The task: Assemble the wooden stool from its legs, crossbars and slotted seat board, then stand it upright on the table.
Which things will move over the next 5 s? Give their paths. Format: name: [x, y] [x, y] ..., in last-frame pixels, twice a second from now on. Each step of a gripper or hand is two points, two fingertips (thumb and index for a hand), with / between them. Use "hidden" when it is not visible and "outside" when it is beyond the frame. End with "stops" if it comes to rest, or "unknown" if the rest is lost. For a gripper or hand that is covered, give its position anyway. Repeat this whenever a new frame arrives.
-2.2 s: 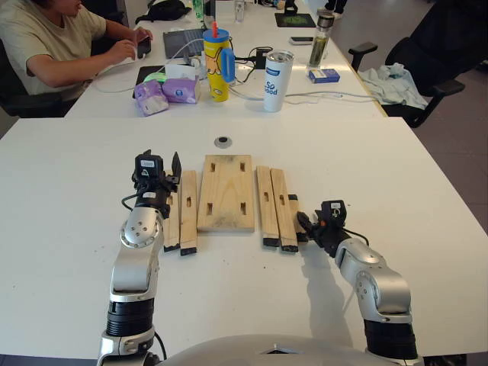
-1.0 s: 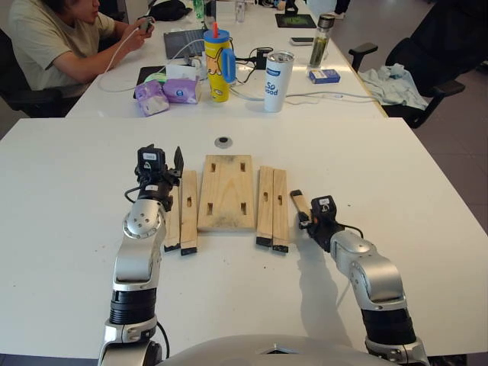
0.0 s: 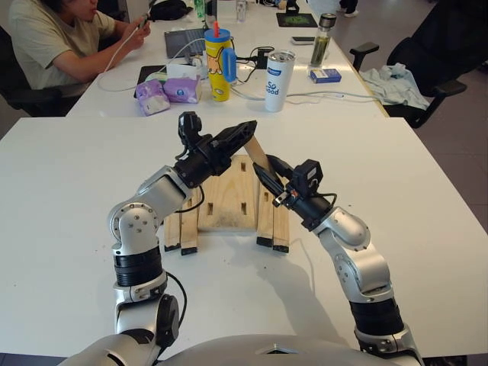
short wooden crossbar: [262, 159] [251, 152] [238, 142] [216, 158] [193, 174] [171, 191] [172, 193] [173, 194] [173, 194] [173, 191] [173, 189]
left gripper: [252, 122]/[257, 121] [238, 116]/[243, 116] [217, 108]/[224, 108] [197, 126]/[203, 126] [176, 144]/[182, 144] [156, 162]/[162, 162] [161, 164]/[169, 172] [166, 166]/[176, 181] [163, 159]/[177, 173] [155, 146]/[176, 154] [146, 133]/[174, 134]
right gripper: [252, 163]/[267, 155] [253, 167]/[269, 156] [255, 172]/[273, 156] [262, 172]/[280, 159] [269, 172]/[287, 162] [276, 172]/[294, 165] [274, 174]/[292, 166] [272, 175]/[290, 167] [268, 174]/[286, 167] [264, 173]/[282, 165] [259, 171]/[278, 164]

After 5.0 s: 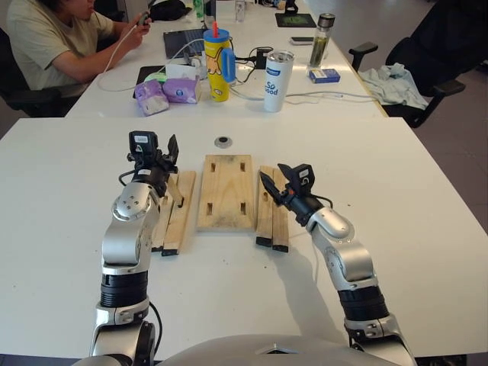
short wooden crossbar: [173, 189] [173, 189] [173, 189] [170, 158] [204, 130] [237, 123] [244, 128] [245, 131] [250, 136] [248, 143] [238, 152]
long wooden leg: [179, 212] [180, 212] [180, 212] [179, 180] [221, 157] [266, 158] [277, 164] [279, 167] [286, 165] [285, 161] [275, 161]
left gripper: [146, 133]/[174, 134] [157, 150]/[179, 152] [170, 169]/[183, 174] [160, 134]/[172, 142] [188, 104]/[199, 112] [219, 96]/[231, 105] [224, 97]/[236, 103] [224, 94]/[233, 96] [191, 109]/[202, 110] [198, 166]/[211, 181] [219, 205]/[227, 232]
right gripper: [259, 171]/[278, 164] [260, 173]/[278, 166] [261, 176]/[278, 169] [265, 167]/[285, 159] [276, 155]/[285, 149] [287, 142]/[302, 131] [291, 136]/[312, 125] [294, 135]/[308, 129] [301, 135]/[309, 133] [296, 133]/[298, 136] [281, 134]/[280, 143]

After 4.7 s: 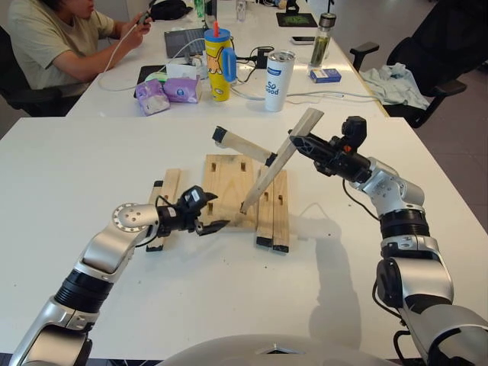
short wooden crossbar: [245, 146] [234, 156] [222, 179] [218, 181] [216, 179] [214, 179] [214, 179] [215, 180] [216, 180] stops
long wooden leg: [281, 159] [271, 162] [260, 173] [256, 174] [253, 173] [252, 173] [252, 173] [253, 174] [254, 174] [255, 173] [255, 169]
long wooden leg: [265, 206] [265, 206] [264, 207] [264, 208] [262, 208] [262, 207] [262, 207] [262, 206] [265, 205] [269, 197] [271, 181]
long wooden leg: [280, 210] [280, 210] [279, 211] [278, 212] [277, 211] [276, 210] [279, 203] [280, 197] [281, 192] stops
smartphone: [143, 19] [143, 20] [143, 24] [144, 29] [143, 31] [140, 28] [139, 28] [141, 32] [144, 34] stops
left gripper: [217, 197]/[230, 221] [220, 211]/[225, 239] [218, 212]/[224, 240] [217, 210]/[226, 234] [215, 207]/[227, 230] [213, 207]/[225, 230] [213, 207]/[225, 230] [213, 208]/[225, 230] [214, 208]/[227, 230] stops
right gripper: [290, 131]/[291, 137] [274, 136]/[274, 146] [269, 149]/[258, 171] [277, 168]/[270, 191] [287, 184]/[281, 203] [252, 242]/[239, 253] [255, 244]/[271, 239] [253, 234]/[270, 230] [256, 228]/[274, 223] [264, 218]/[280, 214] [265, 196]/[281, 193]
hand on the left: [139, 24]/[145, 25] [138, 25]/[144, 27] [137, 30]/[143, 31] [139, 34]/[145, 36] [137, 37]/[143, 38] [135, 34]/[141, 35] [134, 34]/[140, 35] [137, 37]/[143, 38] [139, 39]/[145, 40] stops
hand on the right: [141, 17]/[150, 18] [140, 18]/[149, 20] [140, 23]/[149, 24] [141, 28]/[150, 29] [140, 30]/[149, 31] [136, 27]/[146, 28] [136, 27]/[146, 28] [139, 30]/[148, 32] [141, 32]/[150, 34] stops

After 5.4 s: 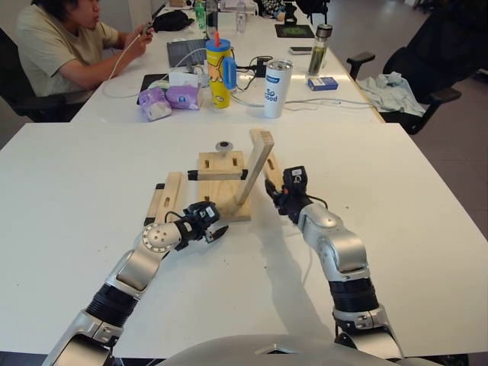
slotted wooden seat board: [223, 186] [223, 184] [223, 184] [223, 184] [223, 184] [223, 183] [225, 181] [226, 178] stops
short wooden crossbar: [217, 175] [217, 173] [217, 173] [217, 173] [217, 173] [219, 172] [225, 169] [232, 166] stops
long wooden leg: [255, 167] [256, 165] [256, 165] [256, 165] [256, 165] [256, 165] [261, 161] [266, 157] stops
long wooden leg: [272, 169] [284, 82] [239, 105] [223, 135] [208, 166] [195, 188] [192, 180] [190, 171] [189, 166] stops
smartphone: [146, 29] [143, 18] [142, 18] stops
left gripper: [216, 204]/[229, 226] [221, 194]/[240, 220] [230, 139]/[234, 158] [212, 149]/[217, 163] [195, 159]/[201, 169] [181, 166]/[188, 172] [181, 158]/[189, 168] [181, 151]/[191, 163] [180, 147]/[192, 161] [178, 146]/[193, 164] [178, 144]/[195, 167]
right gripper: [266, 179]/[282, 177] [278, 113]/[300, 111] [266, 162]/[279, 152] [264, 178]/[272, 166] [263, 193]/[265, 180] [259, 206]/[259, 191] [246, 206]/[253, 192] [233, 205]/[247, 192] [224, 206]/[243, 193] [222, 209]/[242, 195] [221, 212]/[240, 196]
hand on the left: [142, 34]/[148, 36] [139, 23]/[145, 24] [137, 24]/[143, 25] stops
hand on the right: [143, 27]/[152, 29] [140, 16]/[149, 18] [140, 17]/[149, 18] stops

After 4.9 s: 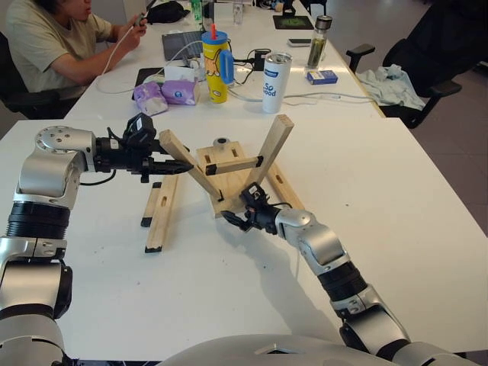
slotted wooden seat board: [227, 177] [232, 178] [239, 179] [241, 178] [242, 178] [238, 177] [239, 184] stops
short wooden crossbar: [235, 165] [238, 165] [242, 165] [244, 163] [246, 165] [242, 165] [244, 173] stops
long wooden leg: [268, 156] [271, 157] [276, 158] [278, 155] [280, 156] [278, 155] [281, 163] [278, 164] stops
long wooden leg: [191, 165] [199, 166] [209, 166] [209, 164] [212, 165] [205, 163] [206, 170] stops
smartphone: [139, 21] [143, 24] [149, 28] [147, 24] [149, 26] [140, 18] [144, 17] [139, 19] [143, 20] hidden hidden
left gripper: [177, 145]/[194, 167] [189, 147]/[203, 167] [204, 151]/[216, 166] [204, 149]/[217, 164] [207, 149]/[219, 164] [198, 146]/[212, 164] [197, 151]/[212, 172] [188, 151]/[206, 176] outside [169, 8]/[211, 11] [207, 50]/[243, 64]
right gripper: [221, 212]/[240, 196] [219, 214]/[238, 198] [215, 217]/[233, 202] [223, 140]/[237, 132] [227, 149]/[239, 138] [236, 190]/[246, 180] [237, 210]/[248, 201] [233, 209]/[243, 200] [233, 208]/[243, 200] [236, 209]/[246, 201] [256, 209]/[265, 201]
hand on the left: [135, 26]/[141, 27] [139, 29]/[145, 31] [144, 33]/[150, 34] [143, 29]/[149, 30] [145, 31]/[151, 33] [136, 23]/[143, 24] [140, 22]/[146, 24] [135, 24]/[141, 26] [138, 26]/[144, 27] outside outside
hand on the right: [136, 19]/[146, 21] [140, 22]/[150, 24] [146, 27]/[155, 28] [144, 22]/[153, 24] [146, 24]/[156, 26] [137, 16]/[146, 18] [141, 15]/[150, 18] [137, 17]/[146, 19] [140, 18]/[149, 21] outside outside

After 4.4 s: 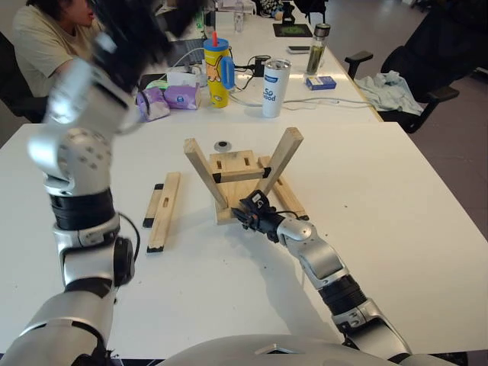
slotted wooden seat board: [238, 186] [238, 185] [238, 184] [237, 185] [230, 189] [217, 201] [215, 203] [216, 202] [230, 210] [246, 222] [250, 223]
short wooden crossbar: [242, 175] [241, 175] [241, 174] [238, 175] [223, 184] [195, 194] [186, 192] [182, 186] [215, 177] [258, 166] [268, 159]
long wooden leg: [277, 166] [277, 165] [277, 165] [275, 166] [262, 178] [229, 201] [213, 205] [204, 204] [241, 189] [290, 171] [303, 160]
long wooden leg: [205, 173] [205, 173] [204, 172] [200, 172] [183, 175] [160, 177] [157, 172] [158, 166] [189, 159] [227, 151] [236, 146]
long wooden leg: [284, 188] [285, 187] [285, 185] [286, 184] [289, 183] [291, 182] stops
left gripper: [162, 0]/[204, 0] [199, 42]/[236, 53] [237, 84]/[268, 107] [262, 133]/[286, 164] [237, 210]/[250, 238] [236, 251]/[248, 277] [235, 250]/[247, 275] [232, 240]/[245, 264] [218, 224]/[232, 245] [202, 206]/[218, 224] [196, 198]/[212, 215]
right gripper: [232, 209]/[242, 201] [252, 209]/[261, 201] [272, 209]/[280, 201] [282, 203]/[289, 194] [248, 174]/[255, 163] [234, 177]/[239, 164] [240, 184]/[244, 171] [250, 189]/[253, 178] [253, 207]/[257, 195] [255, 228]/[259, 214] [263, 220]/[270, 208]

